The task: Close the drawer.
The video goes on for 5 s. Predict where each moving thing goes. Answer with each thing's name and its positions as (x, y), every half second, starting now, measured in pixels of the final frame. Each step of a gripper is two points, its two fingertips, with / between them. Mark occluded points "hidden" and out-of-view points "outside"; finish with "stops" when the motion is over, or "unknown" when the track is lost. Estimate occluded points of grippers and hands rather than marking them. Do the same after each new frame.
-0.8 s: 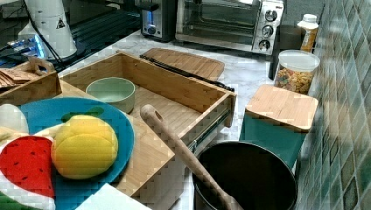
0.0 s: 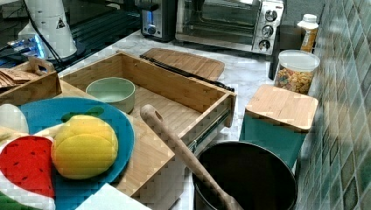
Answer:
wooden drawer with black handle: (152, 102) (152, 102) (152, 102) (152, 102) (152, 102) (152, 102) (148, 104) (140, 109) (117, 122) (97, 134) (88, 140)
light green bowl: (111, 96) (111, 96) (111, 96) (111, 96) (111, 96) (111, 96) (107, 98) (97, 103) hidden hidden hidden
black robot gripper: outside outside (218, 34)/(222, 35) (208, 50)/(212, 51) (198, 67)/(202, 68) (195, 73)/(200, 74) (191, 79)/(195, 80) (182, 86)/(186, 87) (162, 98)/(166, 100) (143, 110)/(148, 112) (133, 116)/(137, 118)

